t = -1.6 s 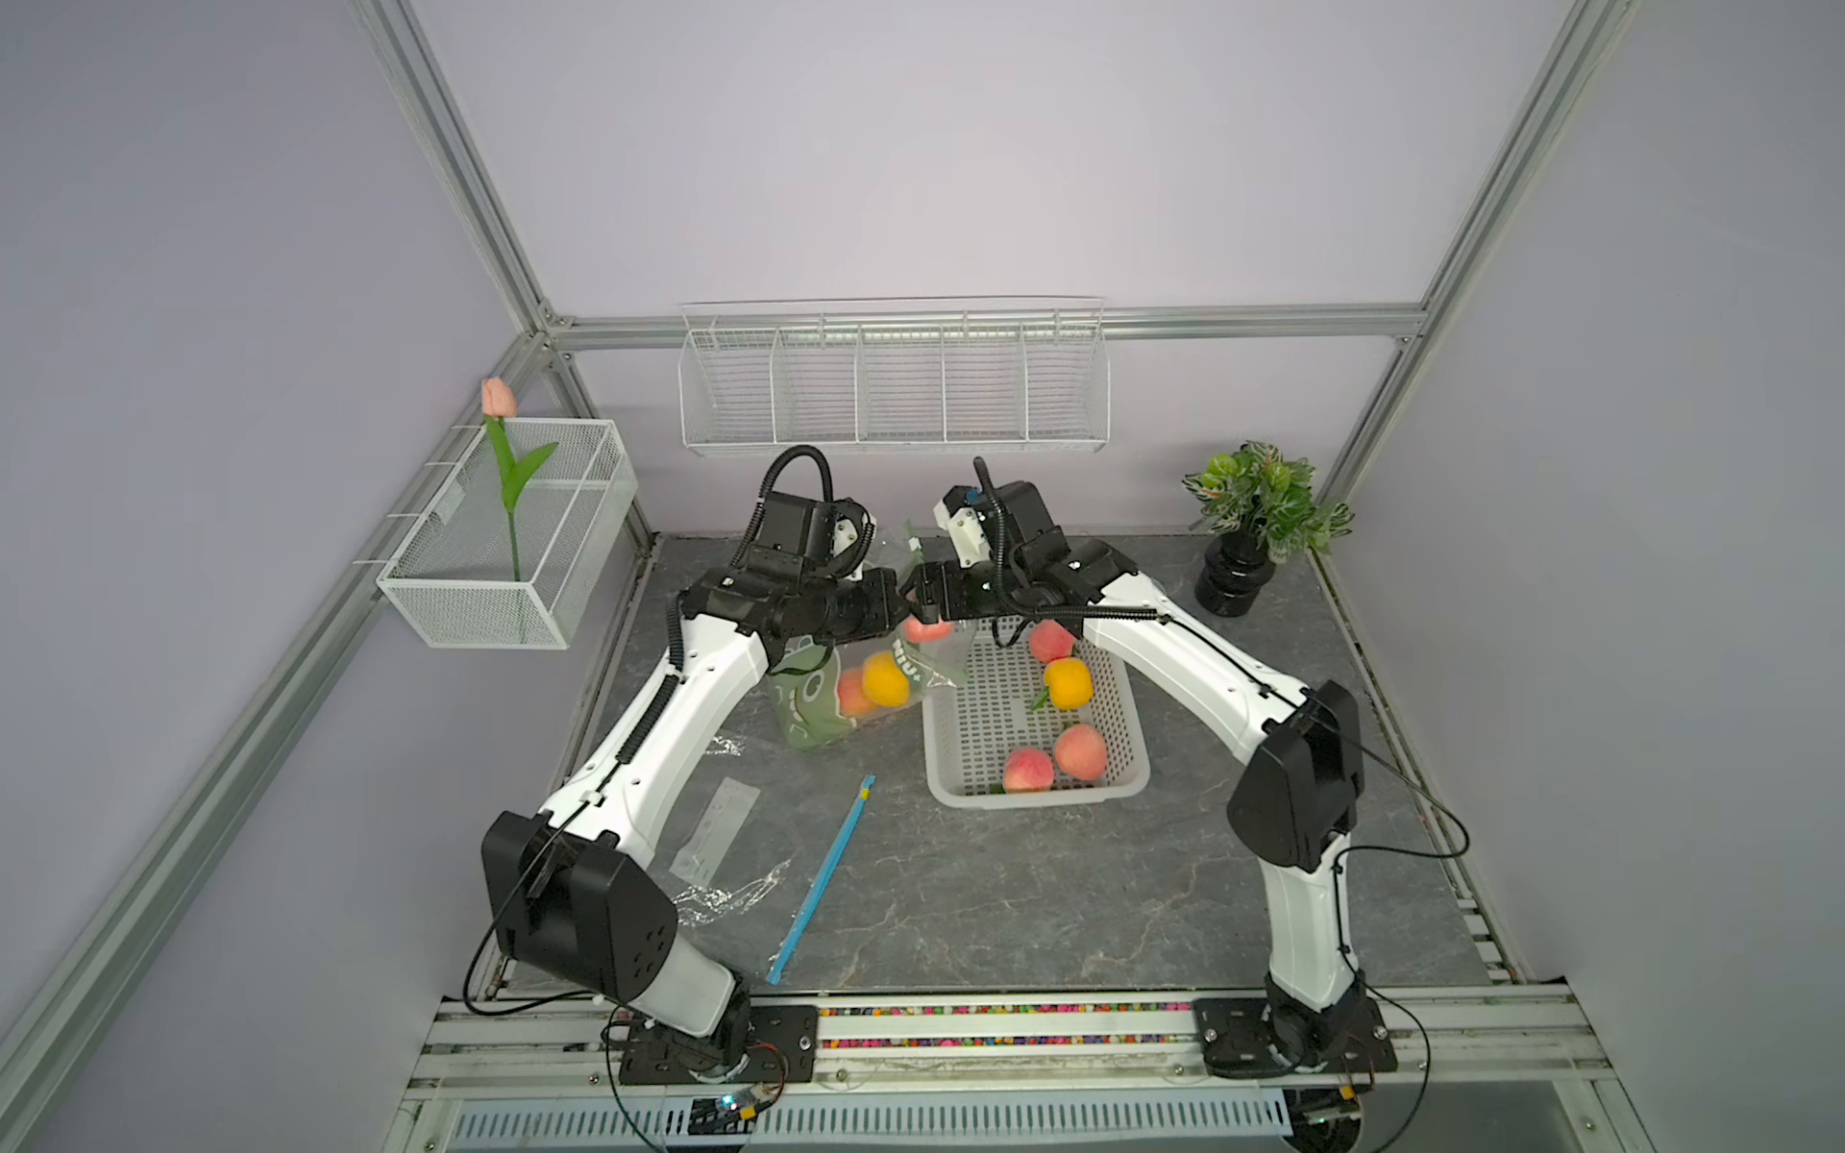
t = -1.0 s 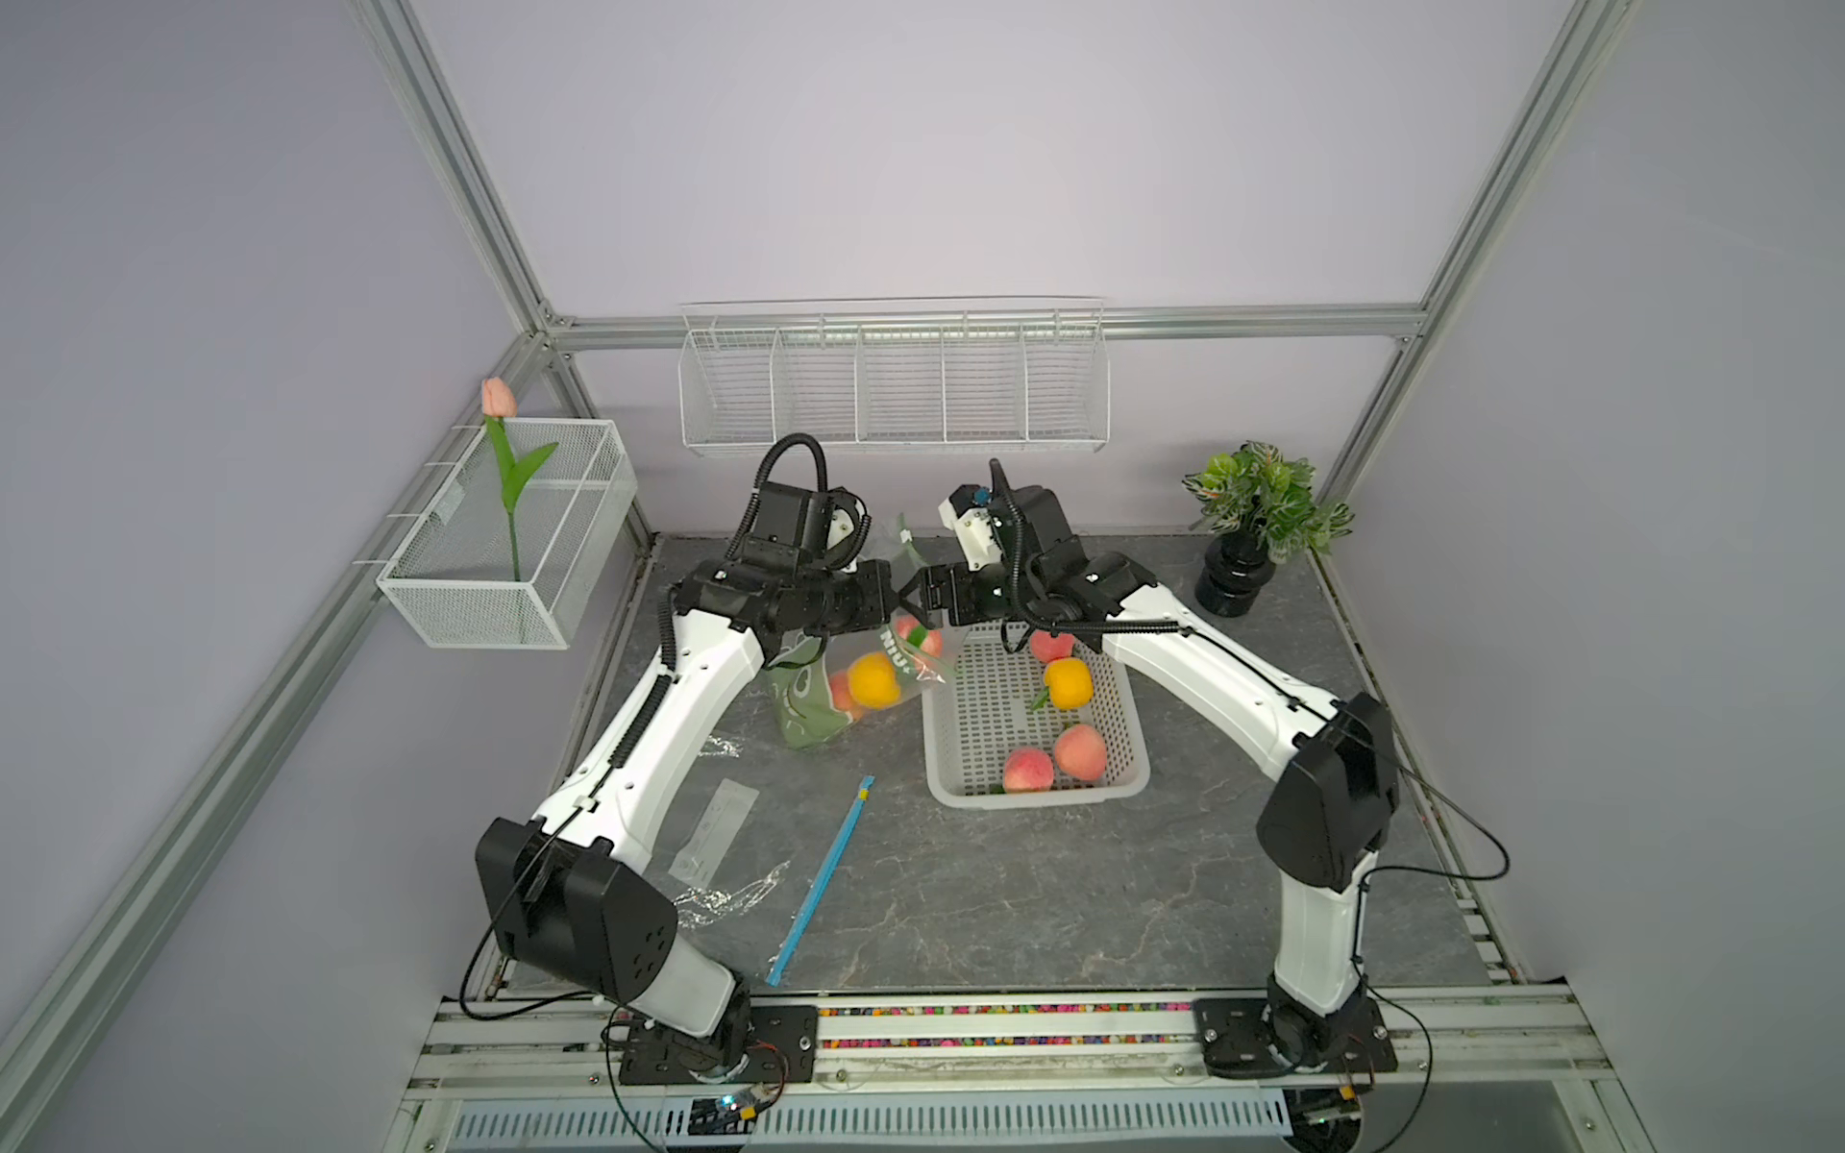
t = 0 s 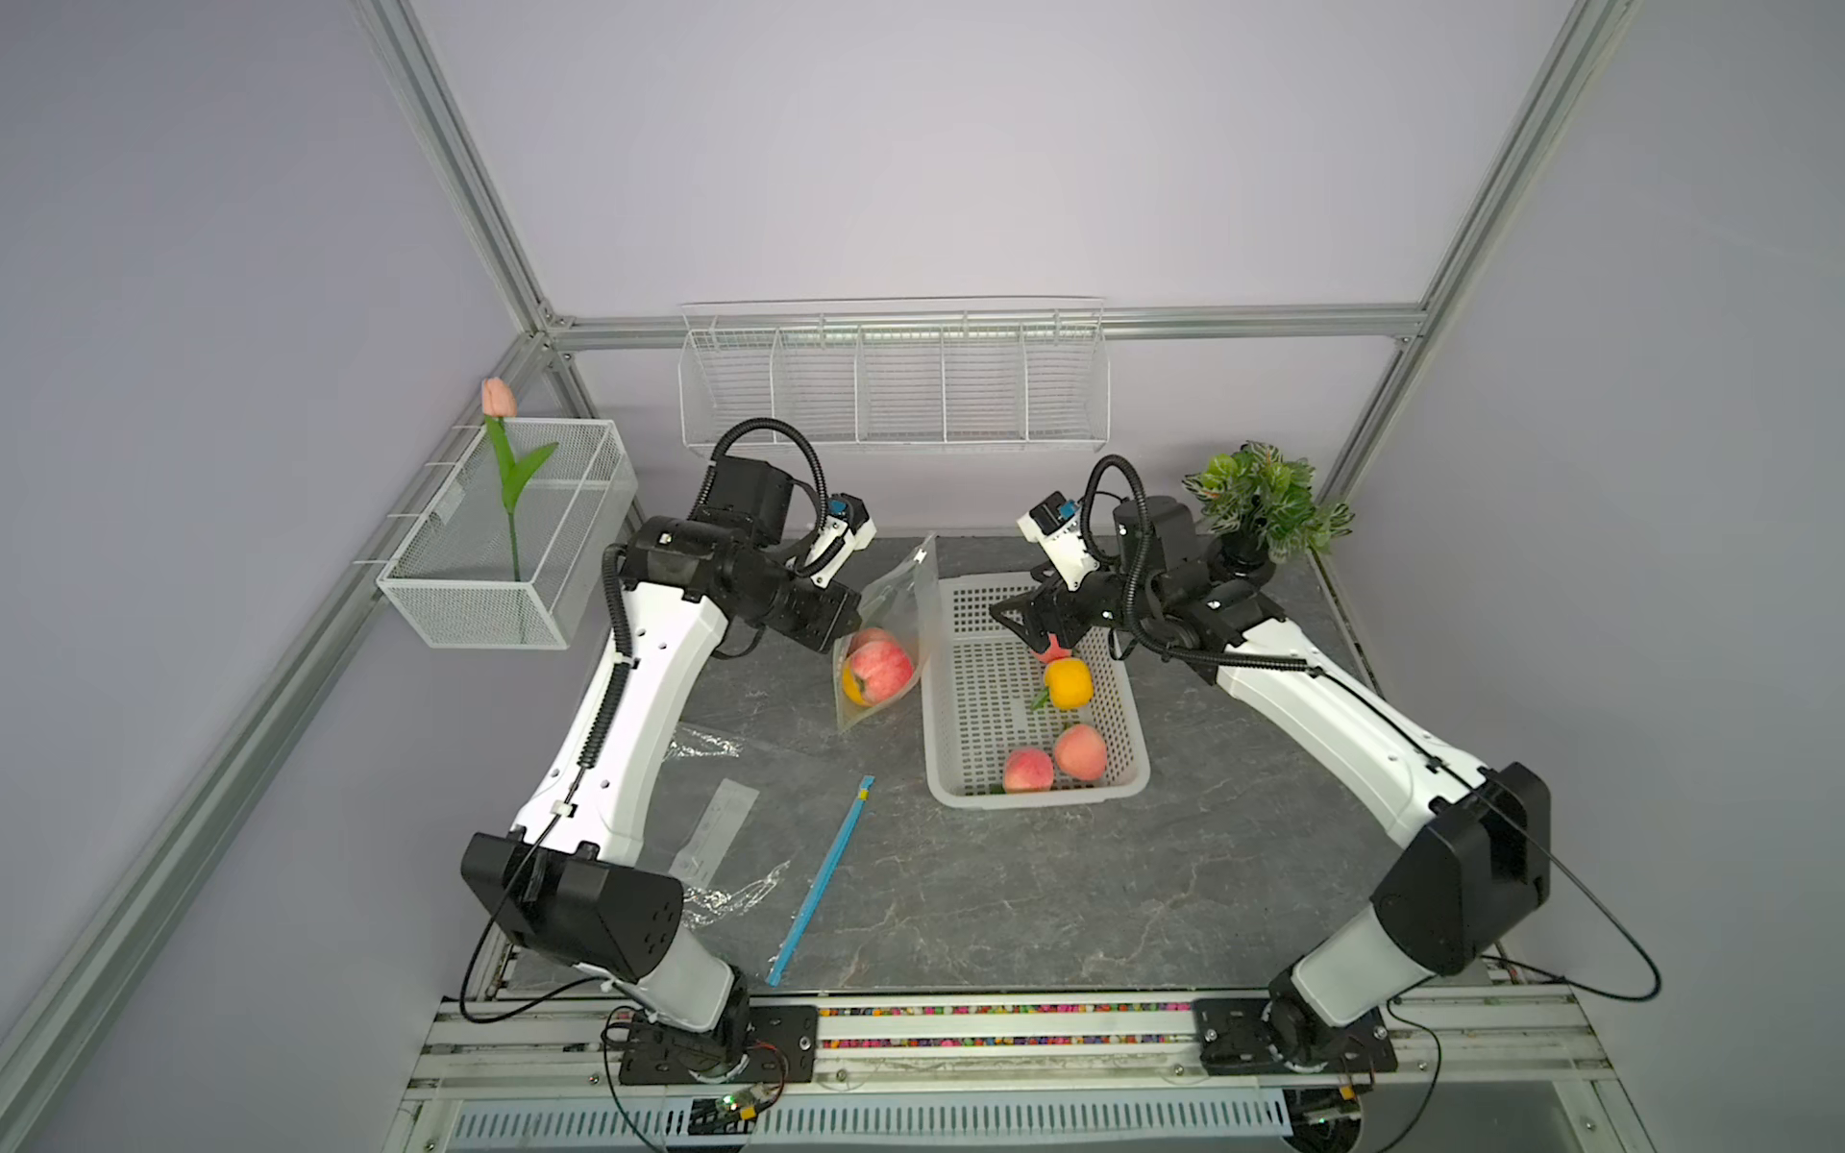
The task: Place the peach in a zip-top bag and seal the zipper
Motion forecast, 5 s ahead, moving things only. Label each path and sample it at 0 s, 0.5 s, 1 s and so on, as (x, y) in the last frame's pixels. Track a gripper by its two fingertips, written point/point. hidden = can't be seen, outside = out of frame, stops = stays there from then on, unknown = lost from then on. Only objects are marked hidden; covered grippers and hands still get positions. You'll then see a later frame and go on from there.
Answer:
zip-top bag with green print: (882, 637) (881, 648) (879, 658) (878, 662) (876, 666) (871, 671) (865, 677) (862, 692) stops
pink peach with leaf: (879, 669) (878, 680) (876, 690) (873, 694) (871, 698) (867, 702) (856, 706) (848, 718) (862, 738) stops
pink peach: (871, 654) (871, 662) (870, 670) (869, 674) (868, 678) (866, 681) (862, 683) (856, 686) (865, 706) stops
round orange fruit: (865, 683) (862, 686) (859, 690) (859, 694) (859, 698) (854, 702) (848, 706) hidden hidden hidden (857, 725)
robot's left gripper: (858, 624)/(859, 625) (856, 641)/(857, 642) (860, 645)/(861, 646) (860, 646)/(861, 647) (862, 647)/(863, 648) (863, 647)/(863, 647) (840, 609)/(873, 629) (867, 568)/(902, 601) (892, 579)/(914, 602) (909, 592)/(921, 603) (914, 596)/(917, 600)
robot's right gripper: (991, 612)/(1030, 576) (974, 607)/(987, 564) (941, 605)/(945, 563) (935, 612)/(938, 561) (939, 615)/(940, 569) (942, 607)/(942, 596) (938, 607)/(938, 604) stops

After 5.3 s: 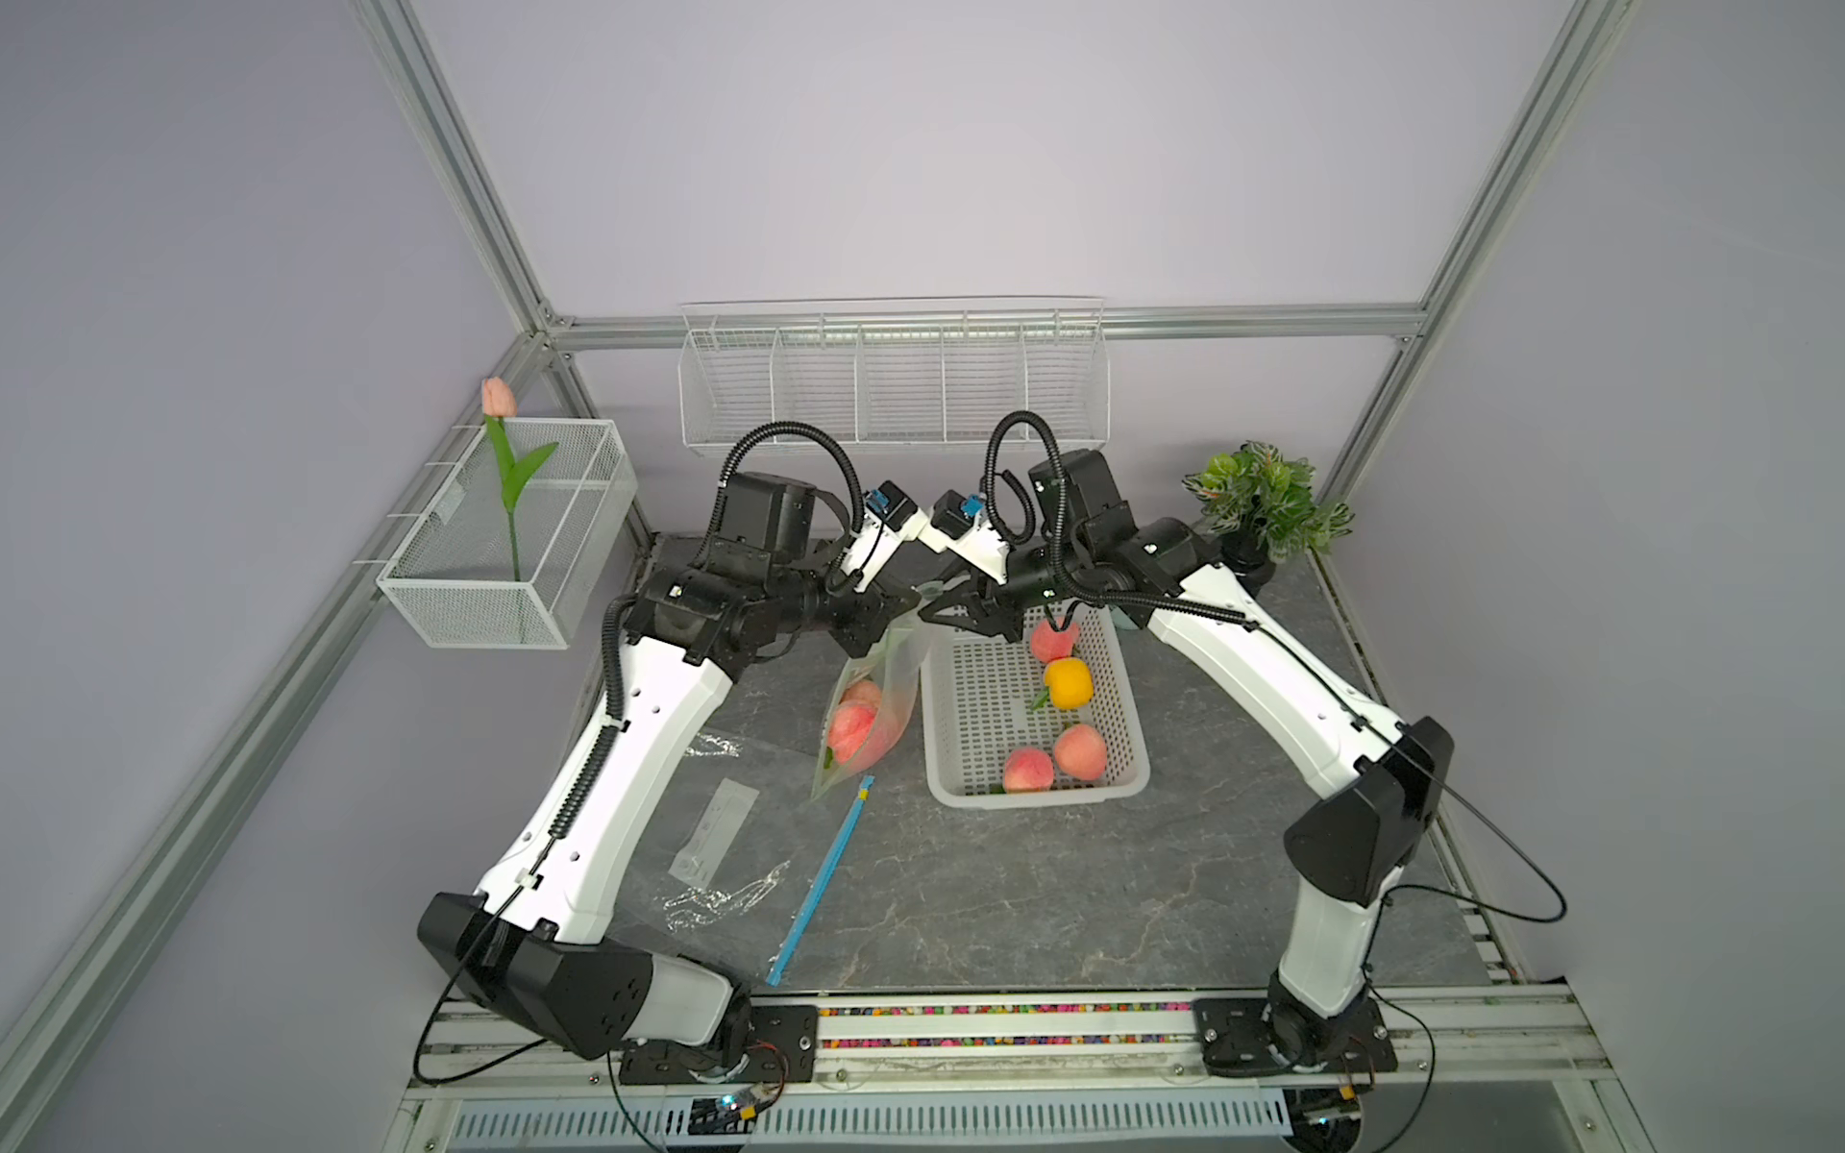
zip-top bag with green print: (871, 700) (867, 700) (867, 700) (874, 692) (876, 678) (871, 665) (868, 655) (868, 647) (874, 642) stops
pink peach with leaf: (853, 729) (851, 729) (852, 731) (858, 724) (857, 712) (851, 702) (849, 695) (850, 690) (857, 686) stops
round orange fruit: (859, 724) hidden hidden (888, 706) stops
robot's left gripper: (914, 596)/(918, 600) (912, 597)/(916, 601) (903, 595)/(907, 599) (897, 588)/(901, 592) (887, 585)/(891, 588) (877, 589)/(882, 593) (869, 602)/(874, 605) (857, 620)/(861, 624) (843, 649)/(848, 652) (834, 674)/(838, 677) (822, 693)/(827, 695)
robot's right gripper: (920, 618)/(924, 598) (921, 604)/(921, 601) (915, 594)/(916, 591) (916, 582)/(917, 579) (913, 567)/(914, 565) (911, 558)/(912, 555) (917, 544)/(918, 542) (920, 534)/(921, 532) stops

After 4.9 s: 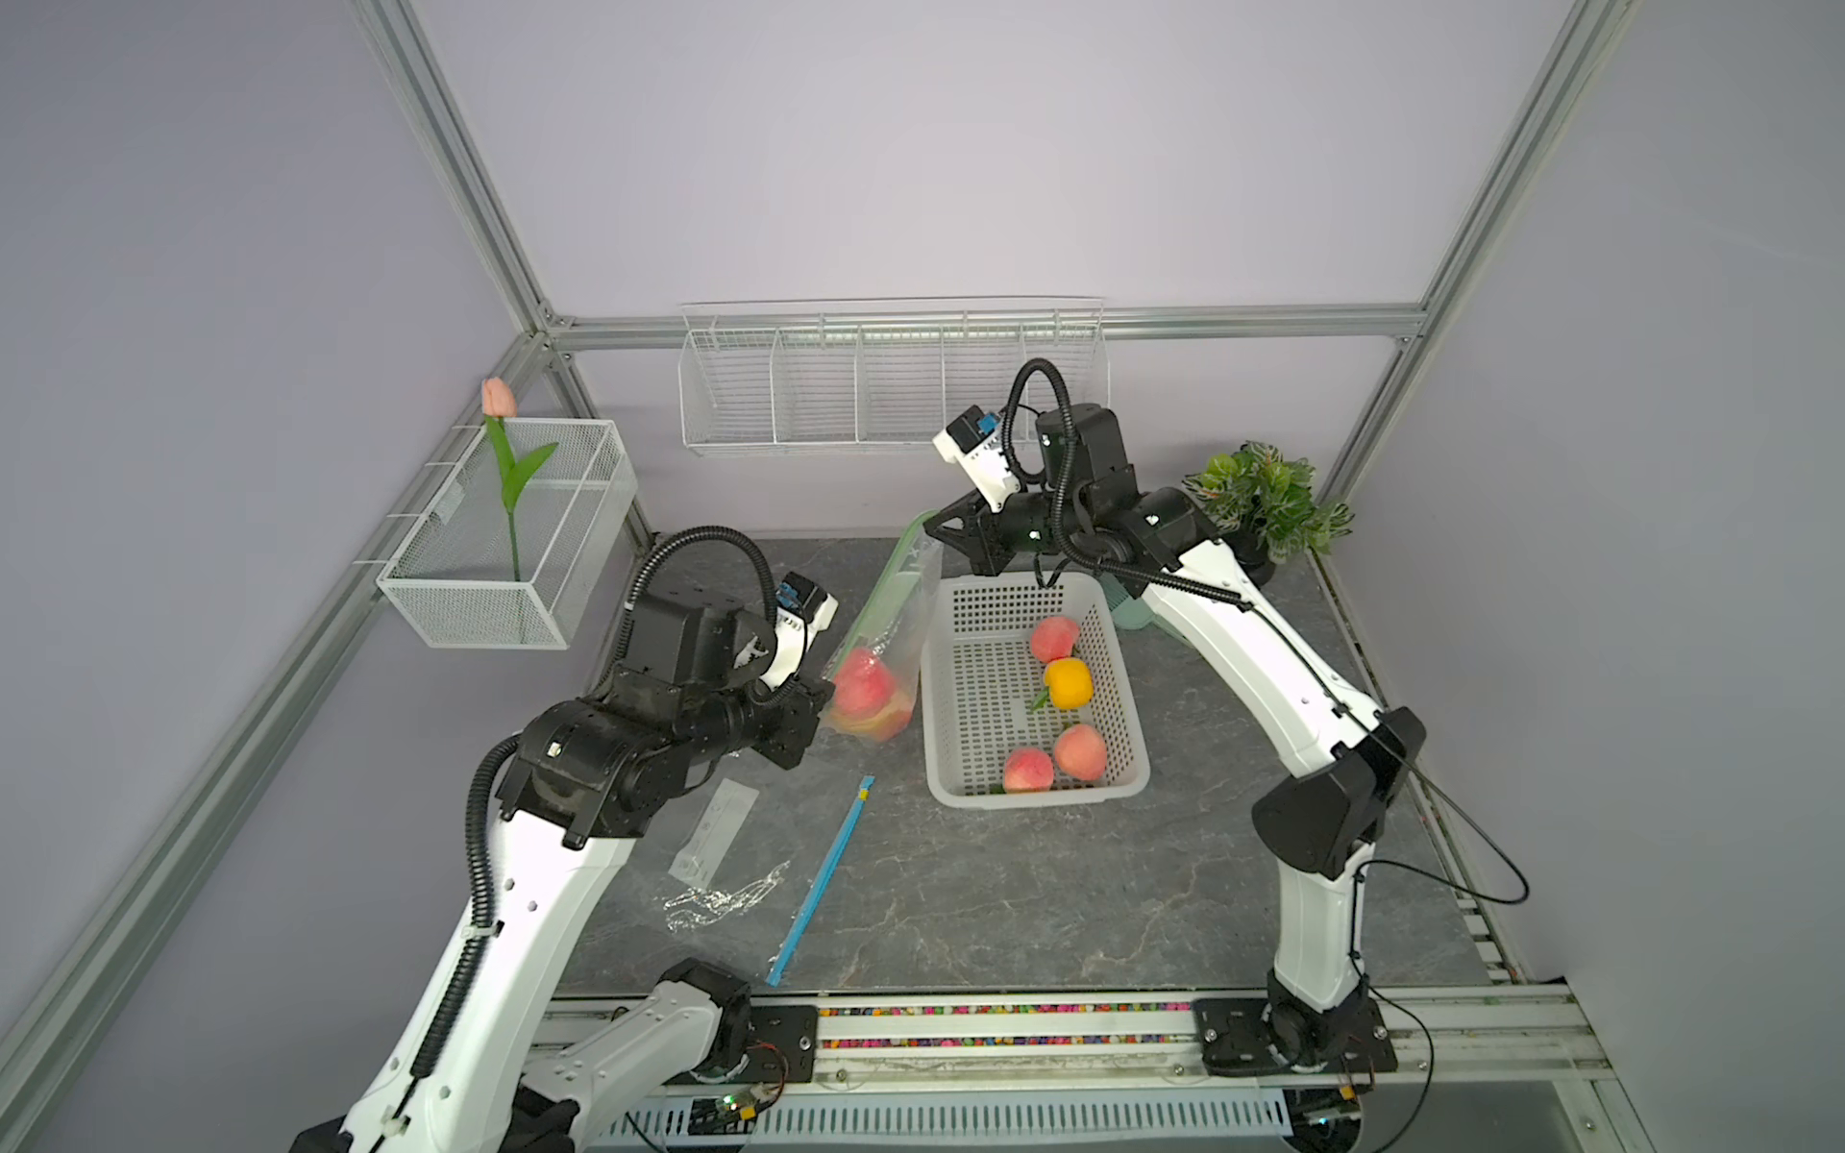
zip-top bag with green print: (879, 637) (881, 633) (882, 621) (876, 614) (872, 616) (866, 624) (823, 616) (763, 608) (729, 613) (733, 622) (749, 616)
pink peach with leaf: (862, 683) (866, 679) (865, 662) (859, 654) (859, 659) (859, 667) (801, 673) hidden hidden (789, 667) (800, 646)
pink peach: (888, 706) (890, 702) (895, 666) (899, 637) (899, 639) (899, 645) (860, 669) hidden hidden hidden hidden
round orange fruit: (873, 706) (876, 702) (879, 670) (882, 649) (882, 651) (882, 658) (831, 674) hidden hidden hidden hidden
robot's left gripper: (823, 689)/(828, 692) (818, 701)/(823, 704) (807, 644)/(844, 660) (828, 583)/(876, 602) (858, 590)/(887, 602) (870, 599)/(871, 600) (783, 594)/(785, 595) (692, 577)/(693, 576) (746, 584)/(747, 584) (821, 603)/(822, 603) (847, 581)/(848, 581)
robot's right gripper: (929, 525)/(931, 524) (929, 525)/(931, 524) (937, 523)/(939, 522) (931, 527)/(933, 526) (930, 528)/(932, 527) (923, 537)/(939, 520) (952, 561)/(994, 516) (995, 574)/(1044, 529) (1018, 593)/(1067, 550) (1052, 613)/(1107, 574) (1055, 622)/(1111, 585)

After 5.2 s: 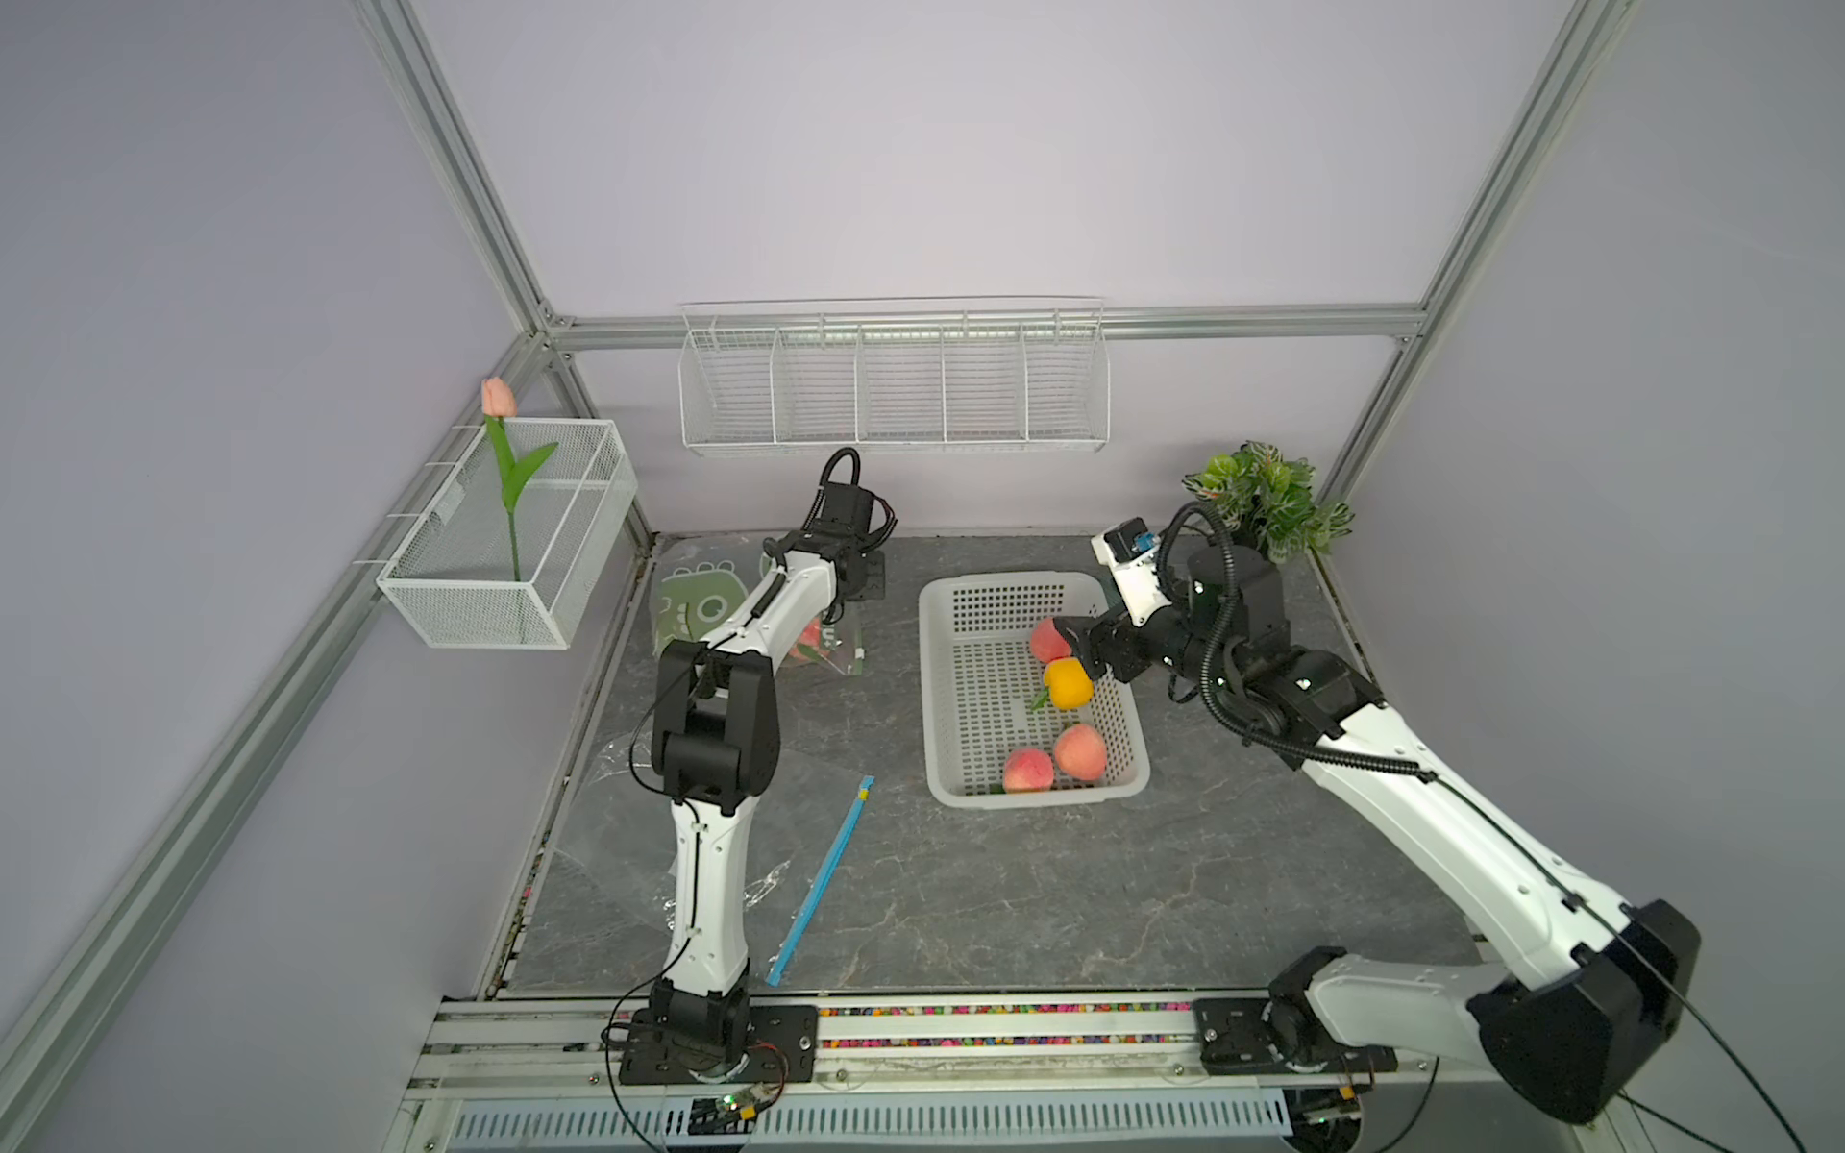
robot's left gripper: (860, 581)/(861, 581) (868, 590)/(880, 591) (851, 567)/(904, 573) (799, 669)/(860, 669) (810, 790)/(870, 786) (810, 846)/(864, 843) (806, 845)/(848, 847) (815, 839)/(851, 843) (824, 833)/(850, 836) (837, 825)/(838, 825) (851, 788)/(851, 788)
robot's right gripper: (1056, 621)/(1111, 585) (1057, 625)/(1113, 589) (1058, 627)/(1113, 593) (1060, 635)/(1115, 603) (1066, 646)/(1122, 616) stops

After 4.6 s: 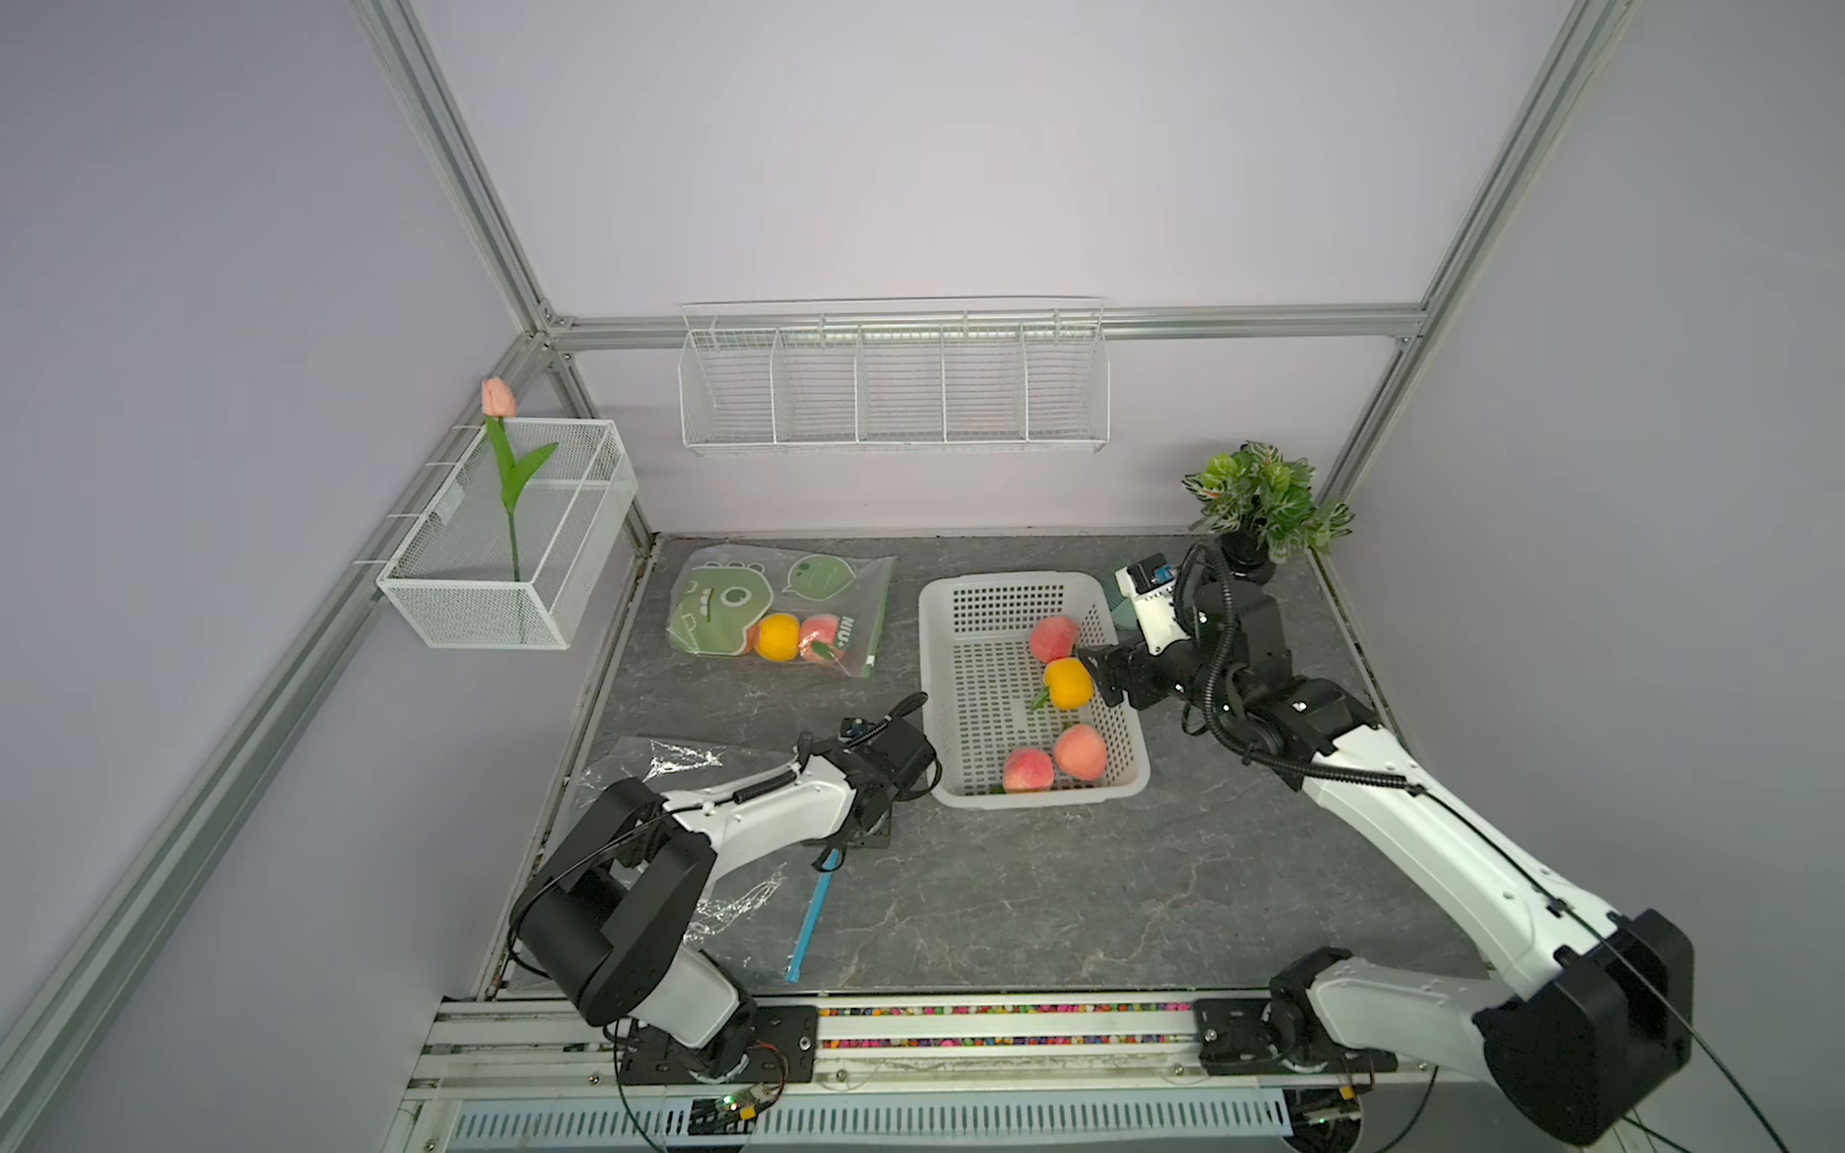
clear bag with blue zipper: (715, 850) (731, 837) (746, 824) (762, 807) (771, 803) (790, 792) (788, 762) (786, 738) stops
robot's left gripper: (838, 824)/(839, 824) (848, 778)/(850, 778) (828, 750)/(829, 750) (848, 724)/(849, 724) (856, 725)/(856, 725) (866, 726)/(867, 726) (860, 736)/(877, 734) (850, 763)/(874, 763) (847, 748)/(874, 749) (851, 743)/(865, 743) (856, 726)/(858, 726)
robot's right gripper: (1080, 653)/(1137, 626) (1062, 661)/(1114, 633) (940, 703)/(974, 678) (865, 750)/(886, 729) (863, 747)/(880, 732) (873, 743)/(875, 741) (866, 732)/(868, 731) (866, 704)/(868, 704) (858, 711)/(861, 711) (859, 711)/(861, 711) (860, 709)/(876, 708)

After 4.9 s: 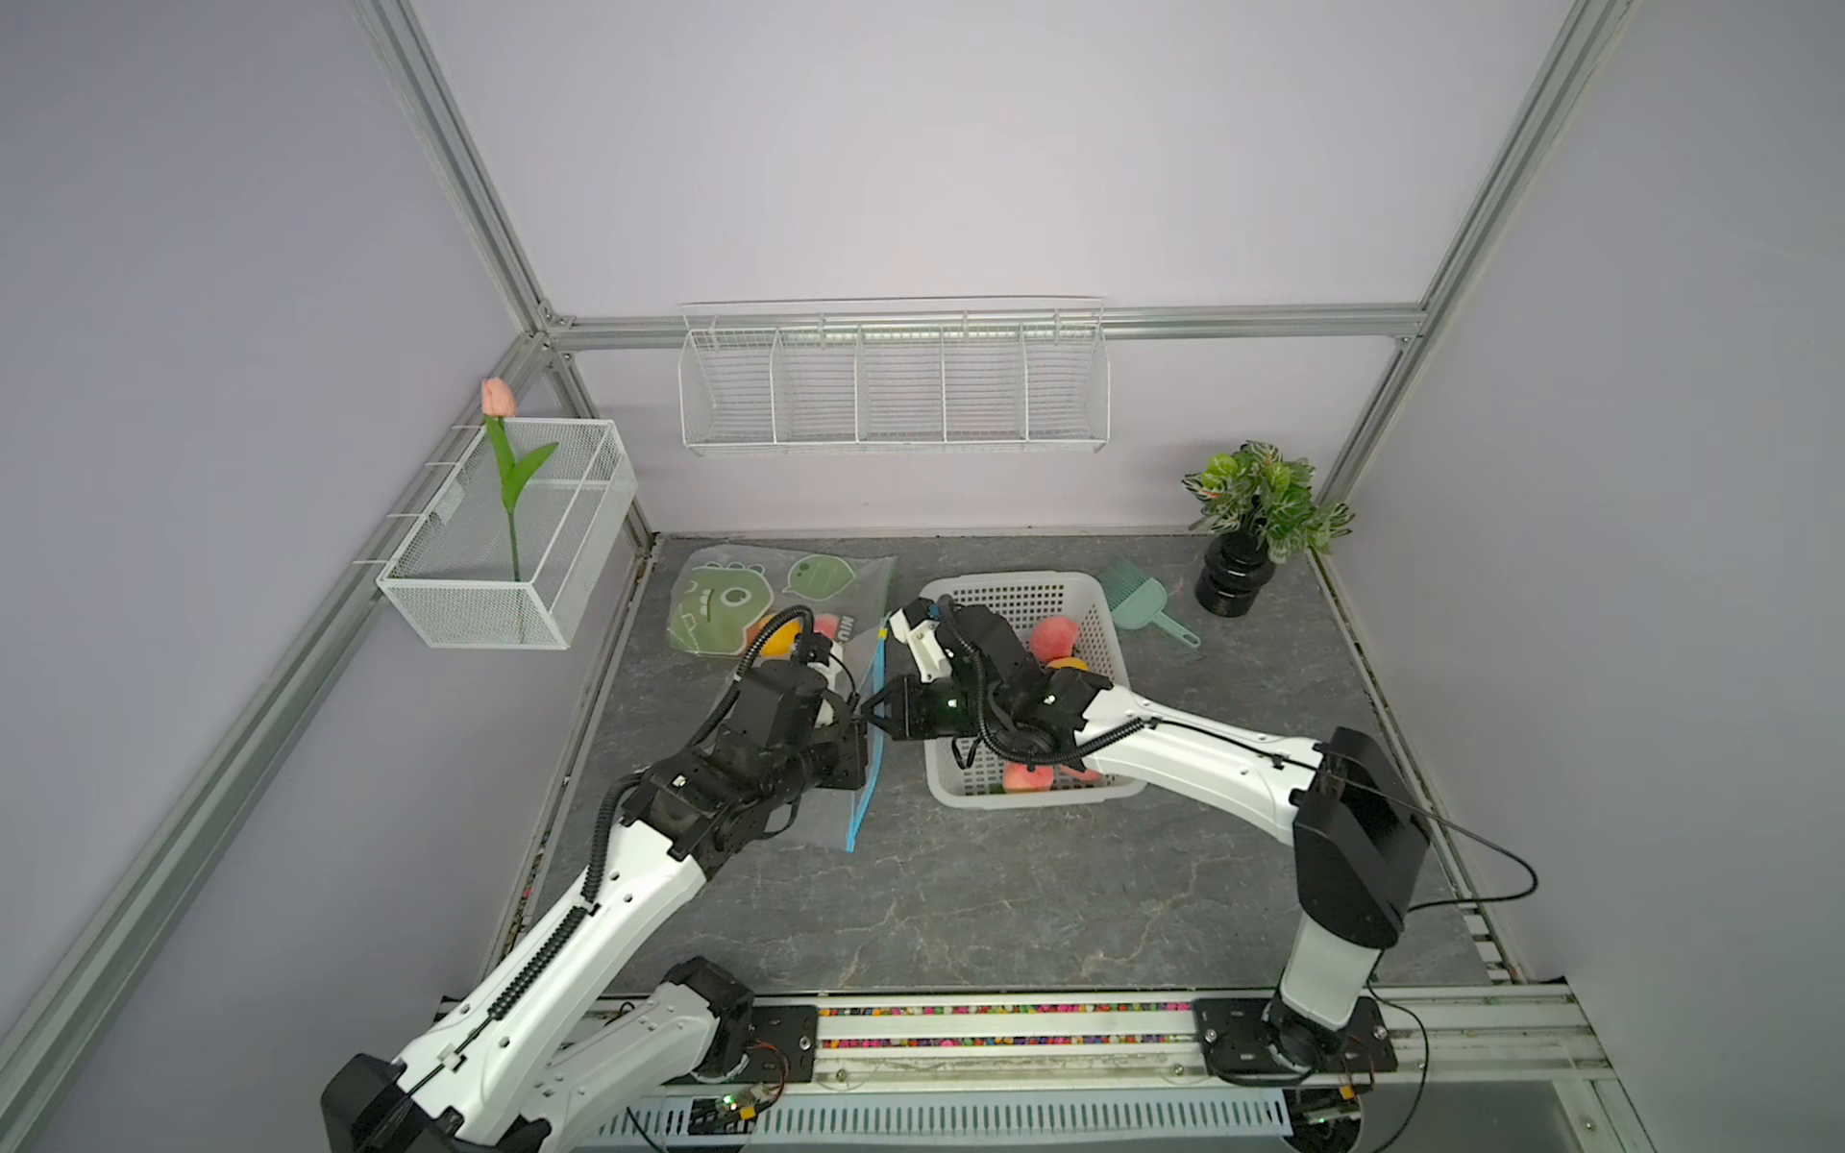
yellow-orange fruit with green stem: (1067, 683) hidden hidden hidden hidden hidden hidden hidden (1067, 683) (1058, 671) (1044, 650)
robot's left gripper: (858, 731)/(859, 731) (822, 723)/(823, 723) (817, 699)/(818, 698) (818, 691)/(819, 691) (794, 687)/(795, 687) (822, 698)/(823, 698) (832, 701)/(833, 701) stops
robot's right gripper: (861, 712)/(867, 712) (889, 699)/(921, 689) (888, 712)/(926, 689) (876, 720)/(913, 696) (884, 723)/(918, 699) (872, 725)/(913, 698) (964, 657)/(1013, 637) (1035, 695)/(1088, 676) (1038, 691)/(1092, 680) (1045, 673)/(1095, 666) (1042, 673)/(1082, 670)

